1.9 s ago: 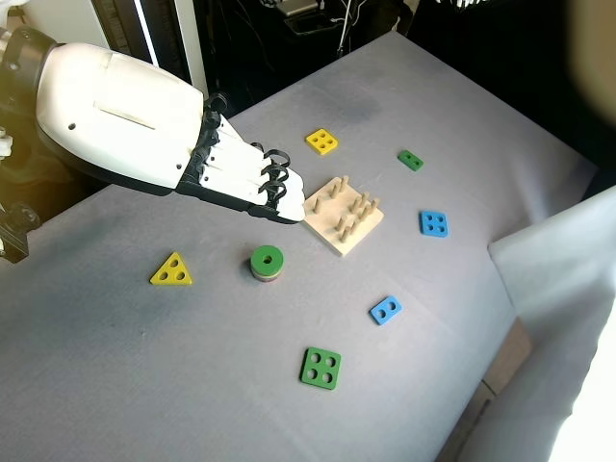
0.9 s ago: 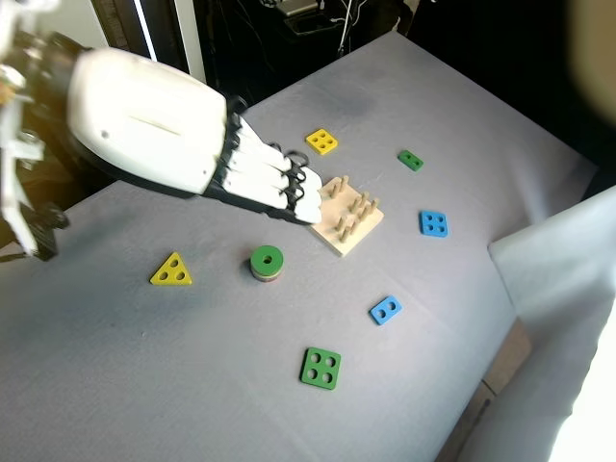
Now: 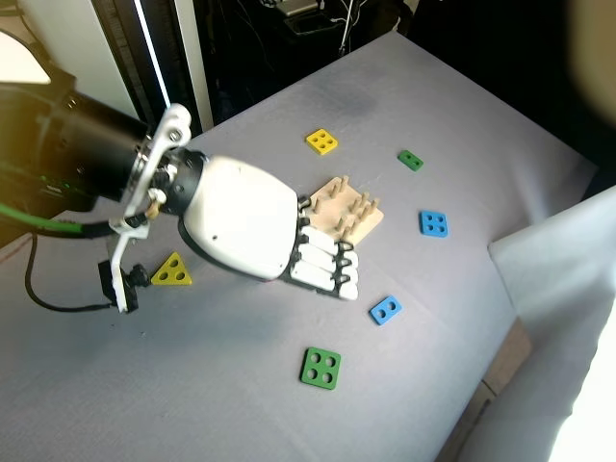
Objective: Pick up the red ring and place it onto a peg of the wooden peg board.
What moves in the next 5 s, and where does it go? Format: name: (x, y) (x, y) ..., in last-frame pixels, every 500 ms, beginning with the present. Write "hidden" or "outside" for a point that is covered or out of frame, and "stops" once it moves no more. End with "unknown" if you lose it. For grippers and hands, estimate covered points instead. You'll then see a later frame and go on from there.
white five-fingered robot hand: (268, 248) (282, 262) (287, 262) (279, 266) (272, 270) (265, 273) (262, 274) (260, 272) (258, 270) (269, 256) (290, 233)

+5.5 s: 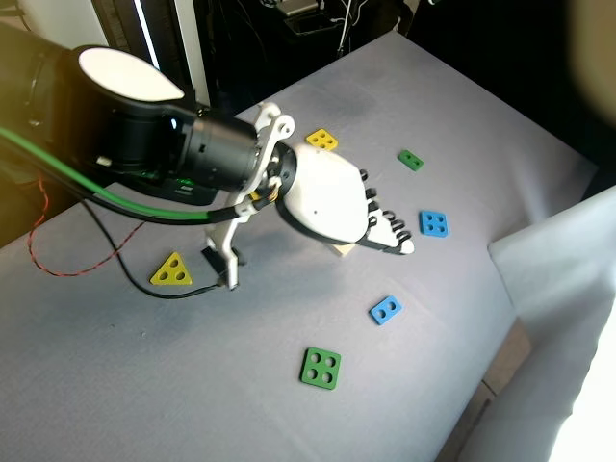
stack of green, yellow and red rings: hidden (312, 205) (318, 197) (320, 197) (322, 196) (317, 195) (315, 196) (321, 201) (322, 208) stops
white five-fingered robot hand: (310, 210) (302, 200) (307, 193) (310, 193) (311, 192) (307, 191) (304, 192) (310, 196) (310, 193) (313, 191) (265, 173)

